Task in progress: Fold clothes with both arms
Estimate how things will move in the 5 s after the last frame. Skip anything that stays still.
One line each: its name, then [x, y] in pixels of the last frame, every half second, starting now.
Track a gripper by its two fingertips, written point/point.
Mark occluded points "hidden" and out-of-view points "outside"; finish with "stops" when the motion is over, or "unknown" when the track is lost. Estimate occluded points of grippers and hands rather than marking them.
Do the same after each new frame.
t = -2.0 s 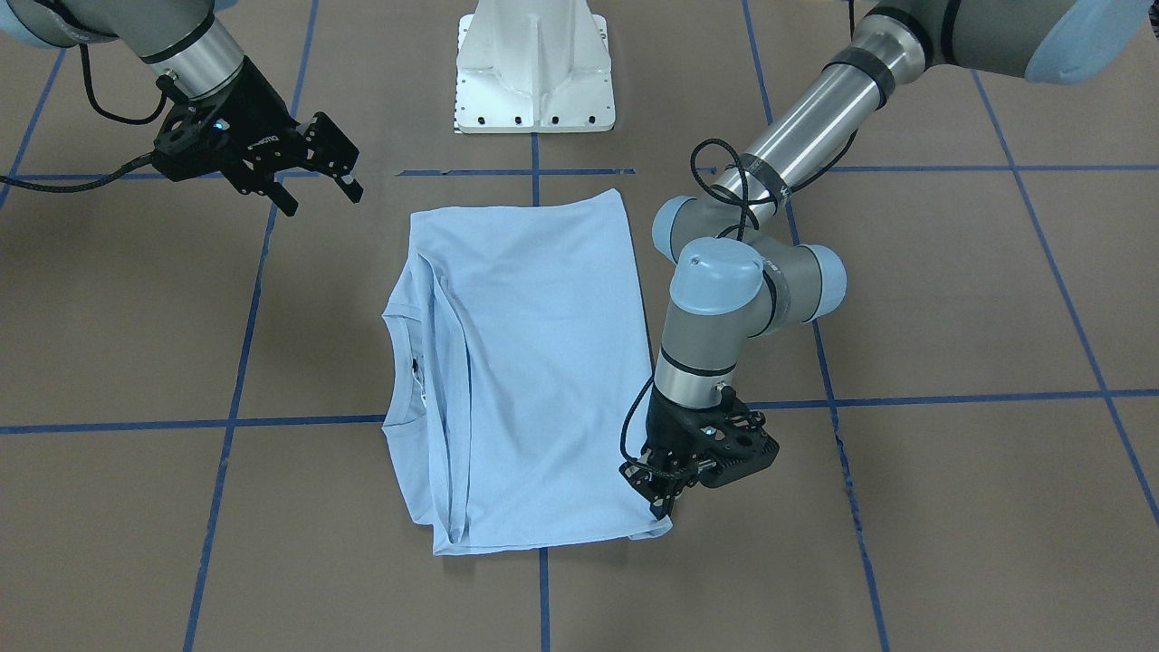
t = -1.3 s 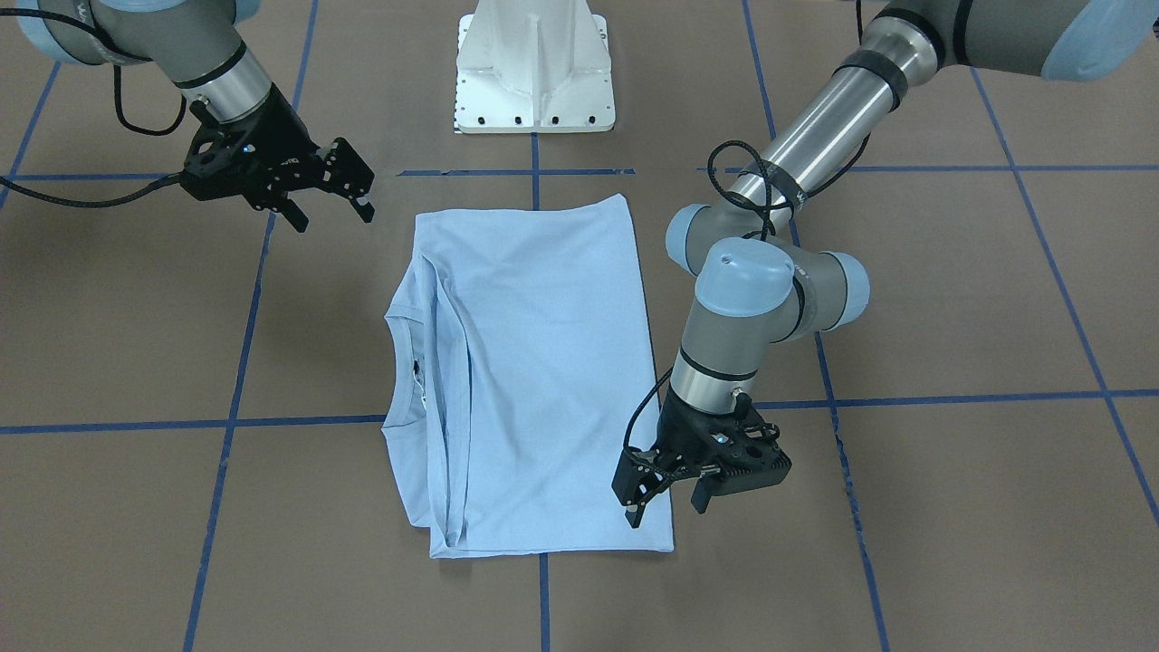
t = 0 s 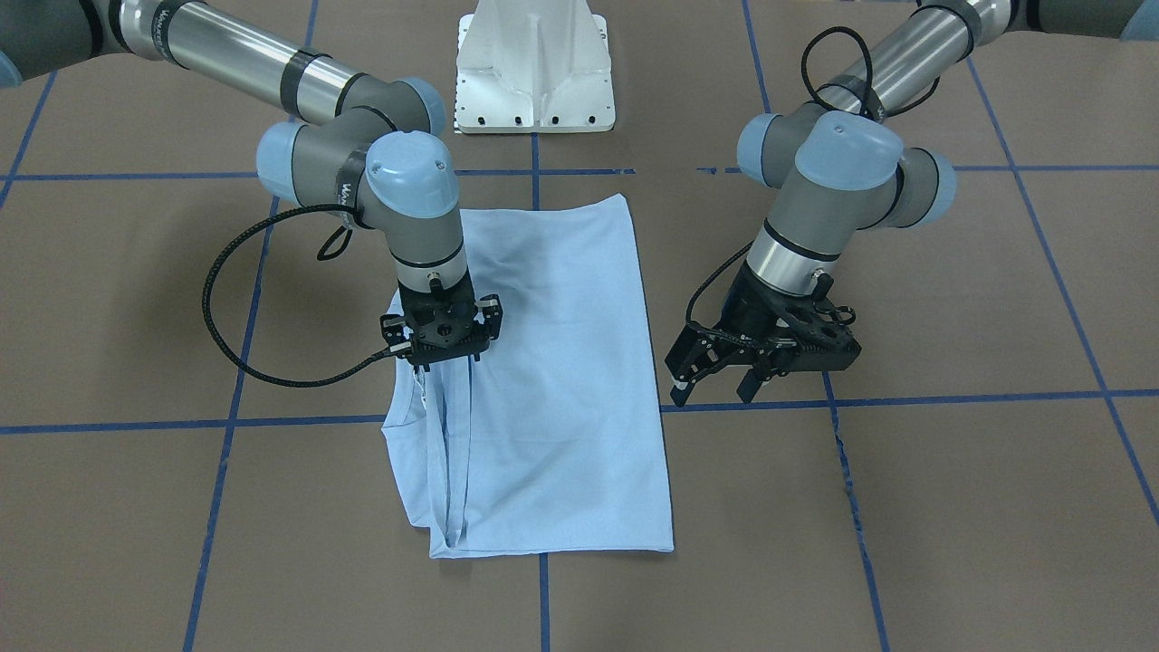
robot's left gripper: [739, 401]/[677, 403] [740, 401]/[678, 404] [737, 402]/[676, 404] [733, 401]/[672, 403] [732, 401]/[671, 403] [732, 401]/[670, 403] [727, 404]/[665, 407] [722, 404]/[660, 406] [720, 401]/[658, 403] [689, 326]/[637, 332] [645, 216]/[604, 234]
robot's right gripper: [480, 355]/[424, 367] [471, 370]/[435, 379] [476, 372]/[441, 381] [462, 374]/[448, 378] [458, 376]/[444, 380] [450, 377]/[450, 377] [428, 377]/[428, 377] [381, 380]/[375, 381] [417, 372]/[357, 384] [433, 319]/[364, 334] [425, 267]/[357, 279]

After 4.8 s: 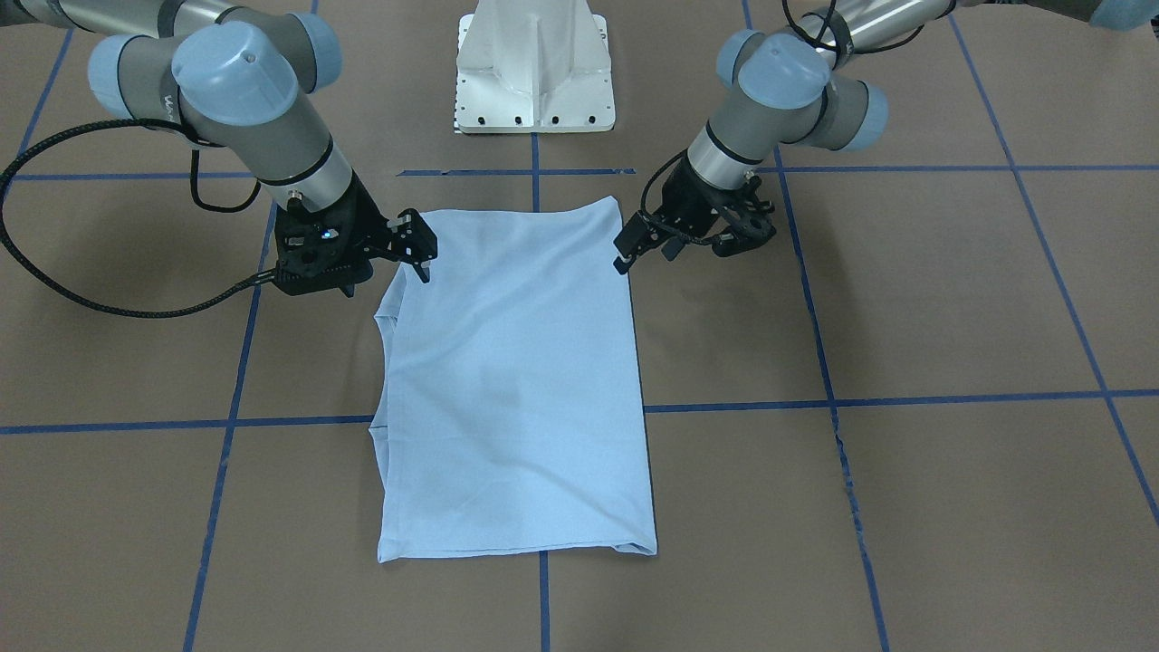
light blue t-shirt: [513, 384] [513, 384] [513, 384] [513, 384] [513, 384] [513, 384] [513, 384] [513, 384] [517, 375] [521, 365] [523, 360]
robot's left gripper: [664, 259]/[619, 271] [628, 189]/[589, 213] [628, 200]/[593, 225] [632, 210]/[599, 234] [629, 208]/[597, 231] [624, 210]/[597, 229] [616, 214]/[599, 226] [610, 217]/[602, 223] [612, 206]/[611, 207] [601, 186]/[600, 186] [593, 176]/[592, 176]
robot's right gripper: [425, 279]/[357, 293] [426, 265]/[358, 277] [427, 266]/[359, 277] [426, 267]/[358, 278] [423, 269]/[356, 280] [422, 270]/[354, 280] [422, 270]/[354, 280] [420, 270]/[353, 281] [419, 269]/[353, 276] [442, 247]/[382, 241] [452, 221]/[400, 205]

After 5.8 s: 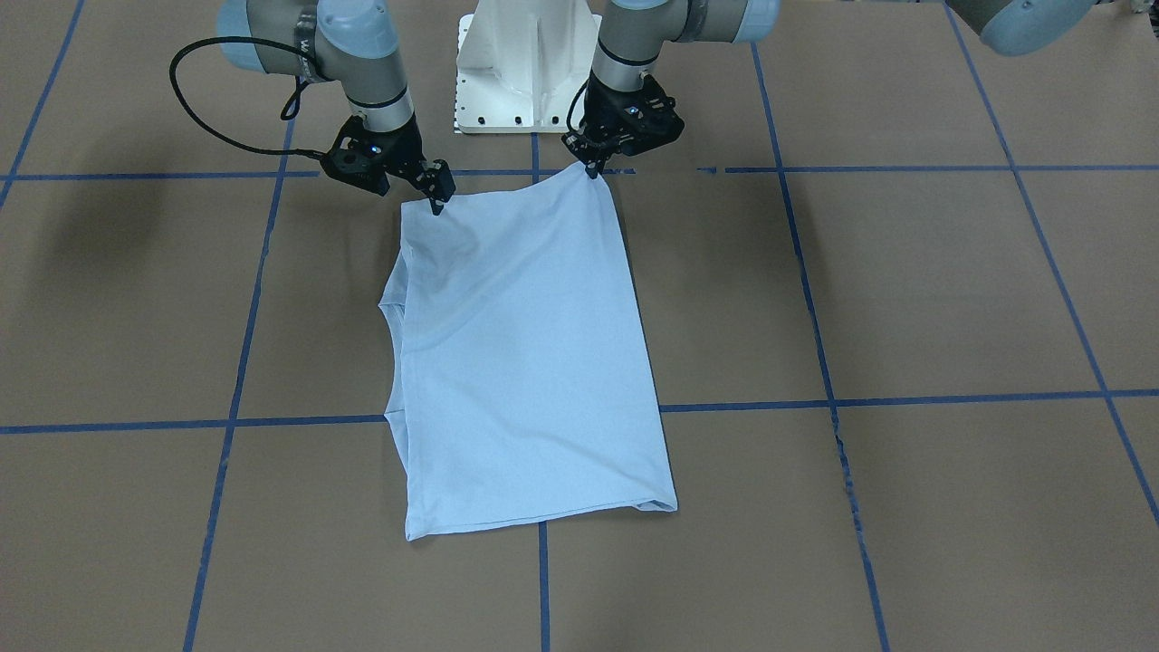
light blue t-shirt: [523, 360] [523, 360] [523, 360] [523, 360] [523, 360] [523, 360] [523, 360] [523, 360] [525, 351] [529, 328] [533, 305]
robot's left gripper: [593, 176]/[592, 177] [593, 176]/[592, 176] [593, 176]/[592, 176] [593, 176]/[592, 176] [593, 176]/[592, 177] [593, 176]/[592, 177] [593, 176]/[592, 177] [593, 176]/[592, 176] [592, 176]/[591, 176] [592, 172]/[591, 172] [584, 127]/[583, 128]
robot's right gripper: [437, 213]/[388, 195] [438, 217]/[386, 202] [444, 217]/[392, 204] [447, 219]/[395, 207] [453, 225]/[400, 213] [449, 229]/[396, 216] [448, 231]/[396, 218] [435, 231]/[413, 225] [427, 230]/[426, 229] [431, 226]/[430, 226] [425, 188]/[424, 188]

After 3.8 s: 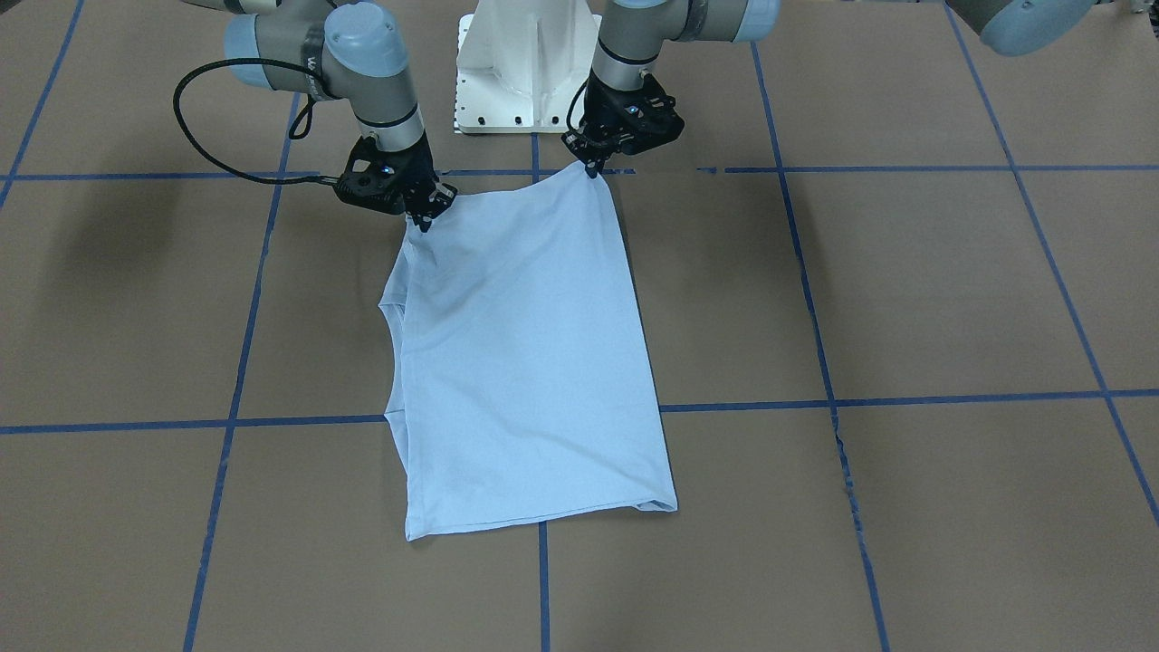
light blue t-shirt: [523, 360] [527, 338] [532, 315] [536, 292] [543, 311] [550, 334] [552, 353] [549, 364] stops
robot's left gripper: [593, 176]/[592, 176] [592, 175]/[591, 175] [585, 150]/[584, 150] [590, 105]/[589, 105] [602, 128]/[601, 128] [631, 209]/[630, 209] [650, 307]/[649, 308] [742, 430]/[707, 444] [763, 418]/[702, 436] [843, 409]/[778, 419] [879, 413]/[813, 422]
robot's right gripper: [426, 229]/[424, 229] [431, 230]/[430, 229] [428, 208]/[427, 208] [428, 169]/[427, 169] [443, 203]/[442, 203] [457, 292]/[456, 292] [474, 374]/[473, 374] [456, 454]/[431, 447] [484, 442]/[416, 428] [542, 353]/[471, 350] [570, 325]/[505, 332]

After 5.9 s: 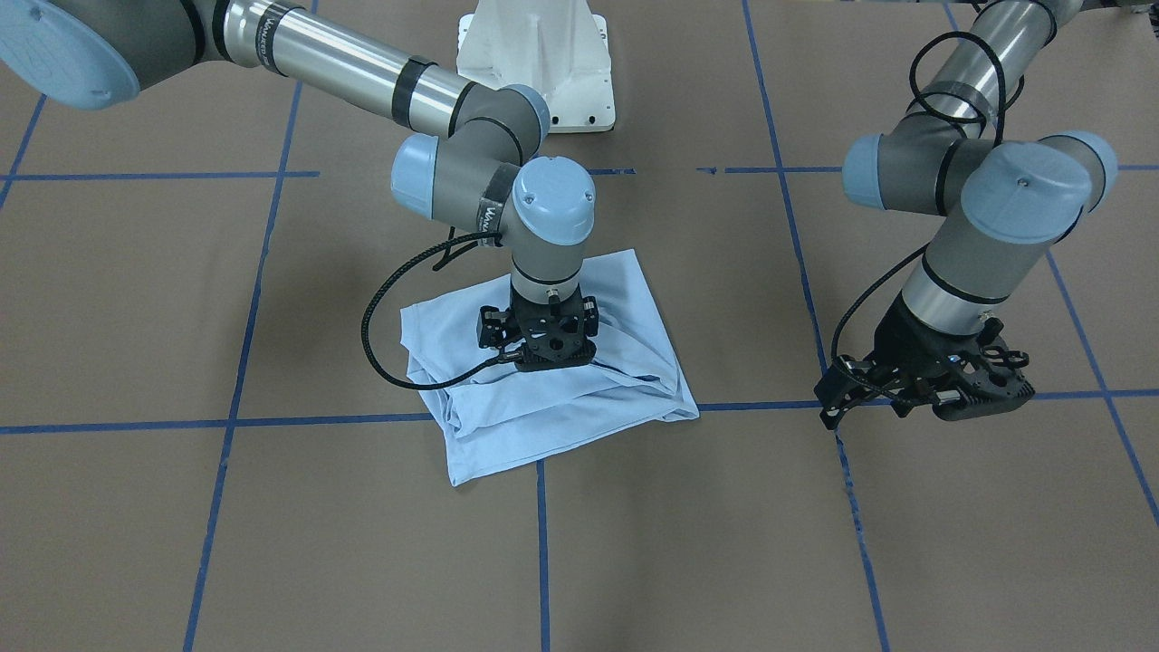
robot's right gripper: [567, 347]/[505, 355] [576, 341]/[514, 349] [570, 335]/[509, 342] [570, 355]/[507, 363] [565, 407]/[501, 416] [552, 481]/[481, 491] [557, 456]/[481, 465] [514, 421]/[446, 409] [499, 425]/[466, 416] [501, 415]/[475, 408] [499, 409]/[474, 403]

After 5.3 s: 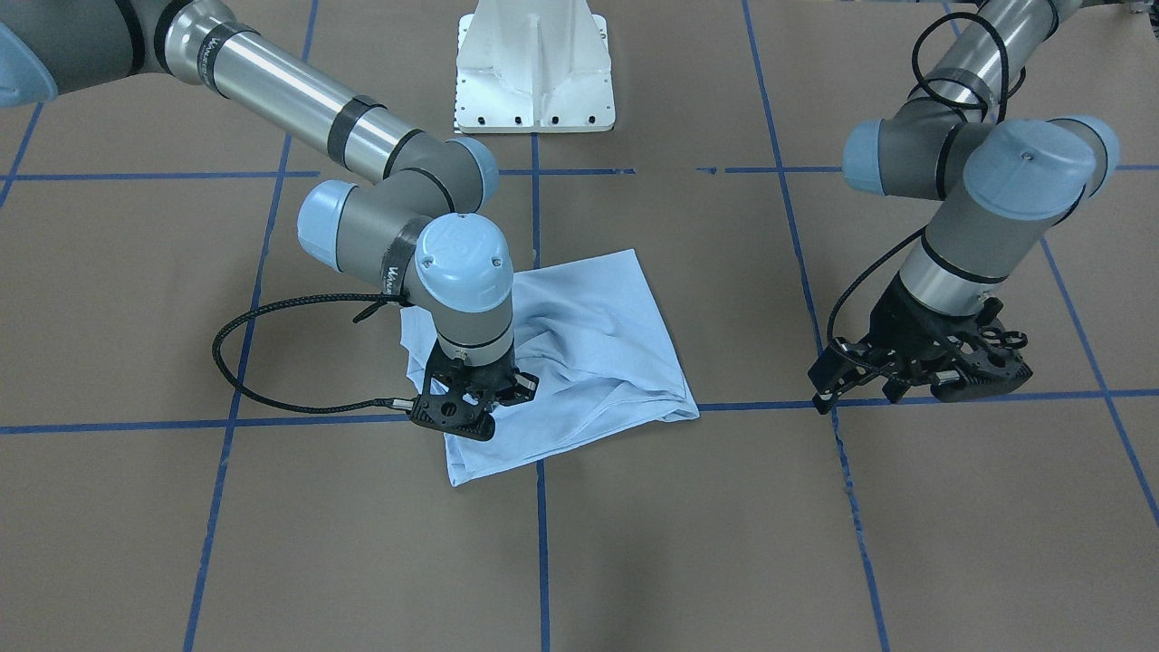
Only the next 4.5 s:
robot's left gripper: [885, 400]/[820, 408] [883, 398]/[818, 408] [882, 396]/[817, 406] [877, 396]/[813, 406] [794, 380]/[734, 385] [740, 390]/[684, 396] [690, 390]/[649, 395] [668, 400]/[637, 404] [669, 406]/[642, 410] [661, 408]/[648, 410]
robot's right gripper: [489, 406]/[488, 406] [481, 415]/[480, 415] [467, 462]/[464, 461] [488, 487]/[435, 472] [461, 507]/[386, 491] [346, 505]/[263, 496] [270, 495]/[184, 489] [253, 496]/[166, 490] stops

